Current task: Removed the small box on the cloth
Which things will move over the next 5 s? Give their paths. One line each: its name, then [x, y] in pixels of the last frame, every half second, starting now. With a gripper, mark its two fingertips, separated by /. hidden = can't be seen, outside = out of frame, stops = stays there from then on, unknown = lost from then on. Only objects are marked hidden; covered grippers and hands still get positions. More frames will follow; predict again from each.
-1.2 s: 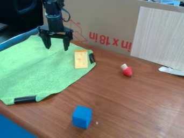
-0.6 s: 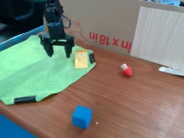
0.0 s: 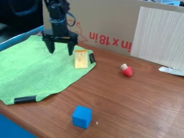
yellow cheese wedge: [81, 59] [81, 59] [82, 59] [82, 58] [82, 58] [83, 57] [83, 57] [84, 57] [88, 55] [99, 55] [107, 71]
robot gripper: [52, 53]/[70, 55] [61, 52]/[80, 52] [64, 54]/[82, 54] [67, 57]/[85, 57] [70, 60]/[88, 59] [72, 59]/[89, 57] [74, 58]/[89, 55] [76, 58]/[90, 53] [80, 56]/[95, 51] [90, 54]/[107, 51] [97, 70]/[116, 69]

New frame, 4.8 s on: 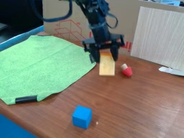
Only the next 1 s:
yellow cheese wedge: [107, 64] [108, 82] [108, 87]
robot gripper: [98, 63]/[116, 61] [96, 80]/[117, 80] [90, 77]/[113, 75]

